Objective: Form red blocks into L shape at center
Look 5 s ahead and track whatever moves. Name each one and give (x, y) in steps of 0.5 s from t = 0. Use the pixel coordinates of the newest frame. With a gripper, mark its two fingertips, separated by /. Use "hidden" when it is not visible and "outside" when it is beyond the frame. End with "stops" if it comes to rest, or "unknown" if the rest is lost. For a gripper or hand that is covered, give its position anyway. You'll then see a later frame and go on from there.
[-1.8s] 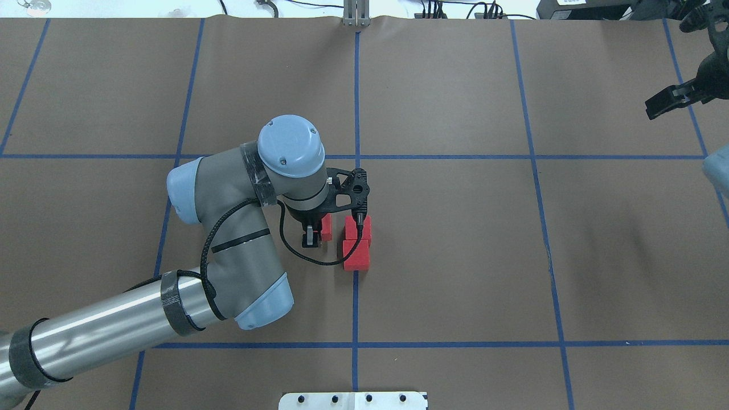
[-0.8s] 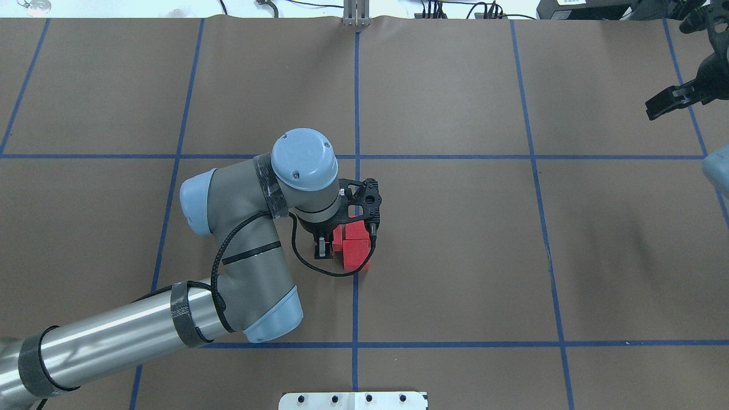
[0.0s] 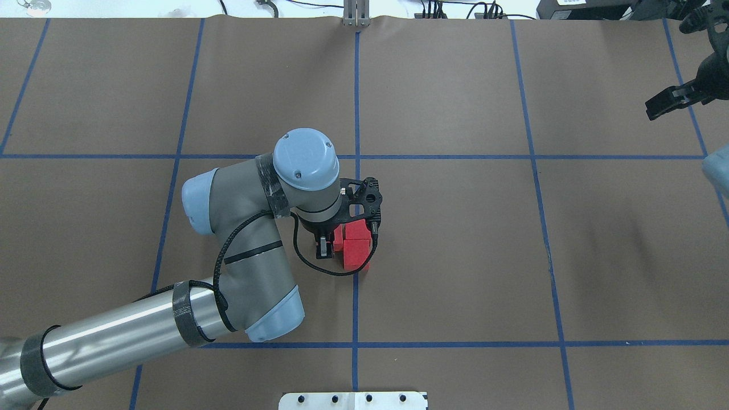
robot's left gripper: (329, 225)/(329, 250) (330, 227)/(330, 251) (332, 226)/(332, 250) (332, 226)/(333, 250) (334, 225)/(334, 249) (334, 225)/(334, 248) (333, 222)/(333, 251) (332, 214)/(333, 255) (334, 208)/(335, 249) (313, 174)/(317, 217) (214, 118)/(231, 156)

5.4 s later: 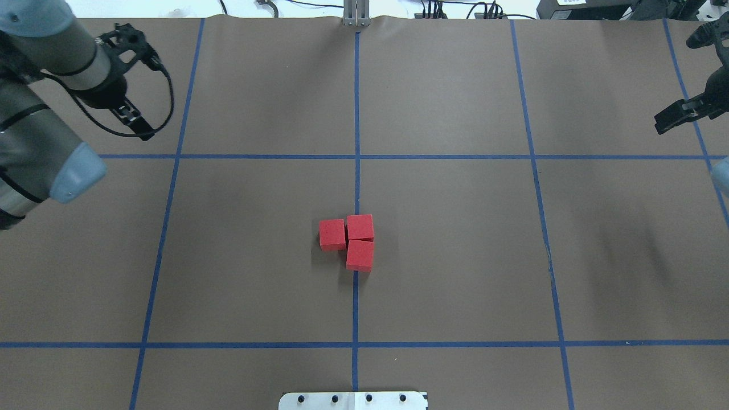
robot's left gripper: (127, 107)/(155, 138) (17, 130)/(54, 148) outside outside outside outside outside outside stops
robot's right gripper: (660, 129)/(707, 116) (702, 142)/outside outside outside stops

